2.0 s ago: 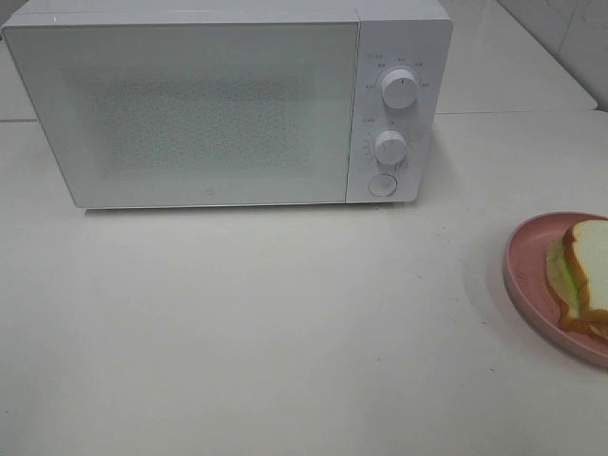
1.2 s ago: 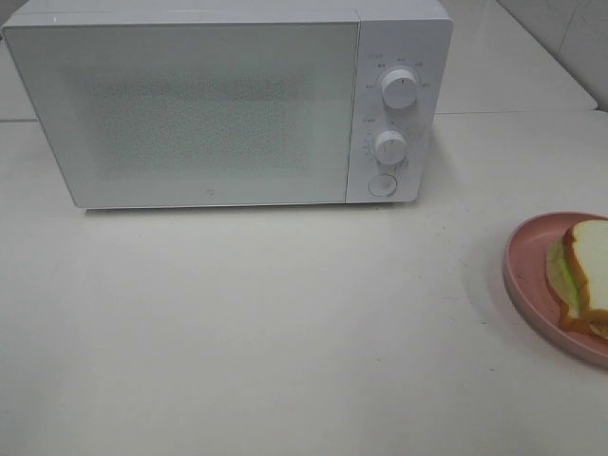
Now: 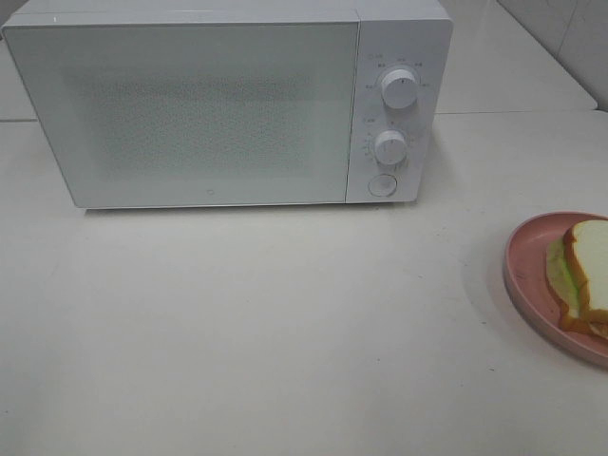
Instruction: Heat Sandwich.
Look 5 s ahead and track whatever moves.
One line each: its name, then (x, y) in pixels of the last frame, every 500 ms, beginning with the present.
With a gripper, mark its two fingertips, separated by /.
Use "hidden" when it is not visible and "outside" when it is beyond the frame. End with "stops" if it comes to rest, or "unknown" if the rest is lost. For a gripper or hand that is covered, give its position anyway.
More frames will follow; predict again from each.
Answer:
black robot gripper: outside outside outside outside outside outside (374, 193)/(382, 184) (376, 193)/(383, 188) (388, 203)/(392, 199) (375, 193)/(380, 188) (375, 190)/(380, 185)

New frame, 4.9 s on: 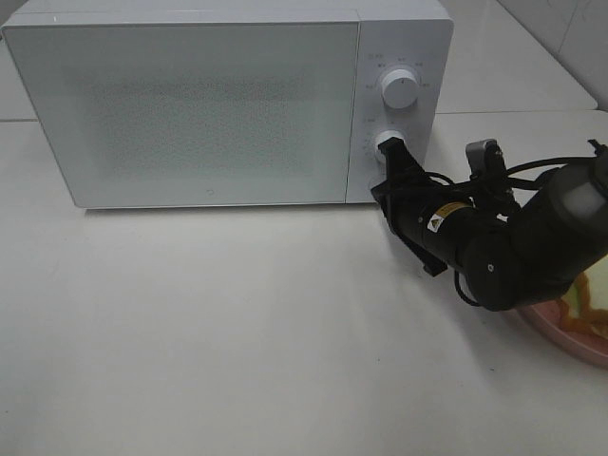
white microwave door: (193, 114) (193, 114) (193, 114) (193, 114) (182, 130) (165, 158) (147, 185) (117, 209) stops
black robot gripper: (372, 192)/(377, 187) (388, 182)/(391, 178) (382, 189)/(386, 184) (378, 187)/(382, 183) (375, 185)/(380, 181) (374, 185)/(379, 181) (372, 185)/(377, 181) (372, 185)/(377, 181) (372, 185)/(377, 181) (374, 185)/(379, 181) (387, 185)/(392, 181)

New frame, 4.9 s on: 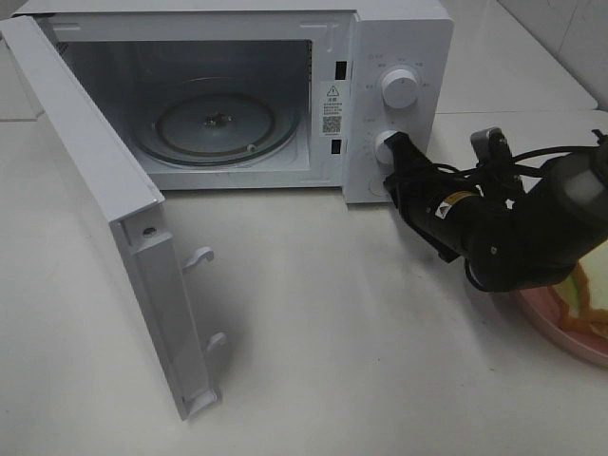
black robot gripper: (385, 183)/(389, 180) (398, 192)/(403, 187) (399, 196)/(405, 192) (432, 201)/(438, 194) (472, 200)/(491, 192) (501, 195)/(540, 187) (529, 189)/(588, 182) (521, 198)/(597, 191) (492, 231)/(571, 225) (473, 279)/(543, 275) (474, 298)/(530, 295)

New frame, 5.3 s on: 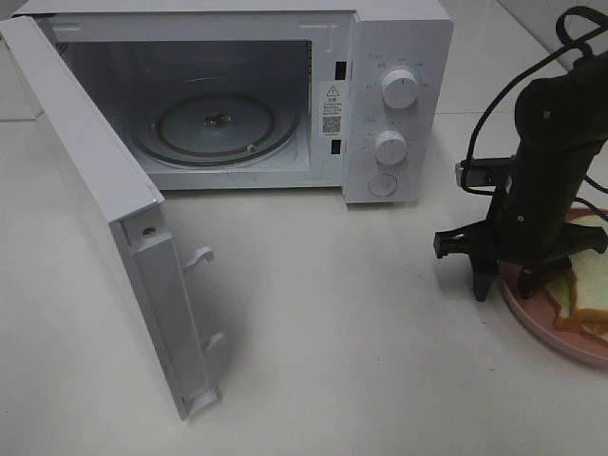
pink plate: (591, 288) (591, 291) (593, 290) (598, 288) (606, 283) hidden hidden hidden (586, 246) (483, 249) (386, 232)
sandwich: (593, 278) (592, 280) (594, 280) (599, 279) (606, 277) hidden hidden hidden (585, 226) (475, 226) (374, 211)
black robot gripper: (481, 301)/(524, 298) (499, 300)/(515, 294) (500, 300)/(517, 293) (512, 302)/(528, 294) (538, 305)/(553, 294) (571, 278)/(584, 268) (600, 262)/(606, 253) (606, 284)/(606, 273) (597, 291)/(598, 278) (543, 299)/(548, 286) (459, 279)/(465, 264)

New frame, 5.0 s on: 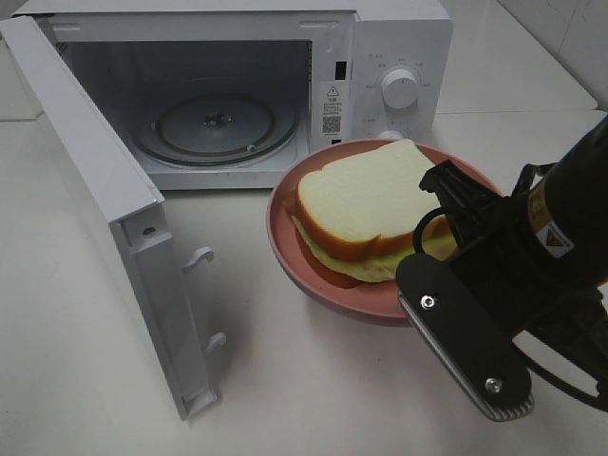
pink plate: (386, 232) (345, 234) (278, 199) (241, 168) (220, 138) (208, 109) (206, 93) (212, 79) (219, 78) (221, 83) (224, 87)
sandwich: (374, 211) (332, 214) (268, 181) (232, 153) (213, 123) (203, 94) (200, 77) (207, 64) (216, 63) (220, 68) (224, 73)
black robot gripper: (459, 279)/(465, 264) (419, 277)/(424, 262) (339, 234)/(344, 221) (294, 197)/(299, 185) (268, 164)/(272, 153) (249, 135)/(253, 125) (241, 119)/(245, 110) (242, 108)/(246, 98) (247, 107)/(251, 97) (246, 114)/(250, 103) (245, 119)/(247, 107)

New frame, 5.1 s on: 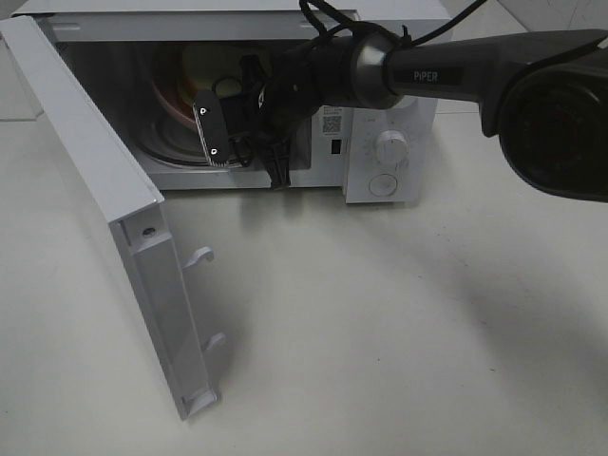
pink plate: (224, 87) (218, 105) stops
sandwich: (224, 74) (220, 96) stops
black robot gripper: (244, 121)/(246, 107) (244, 133)/(236, 91) (256, 143)/(248, 92) (285, 169)/(275, 105) (318, 192)/(311, 120) (352, 215)/(346, 135) (412, 231)/(451, 182) (515, 248)/(574, 223) (561, 233)/(606, 220) outside outside

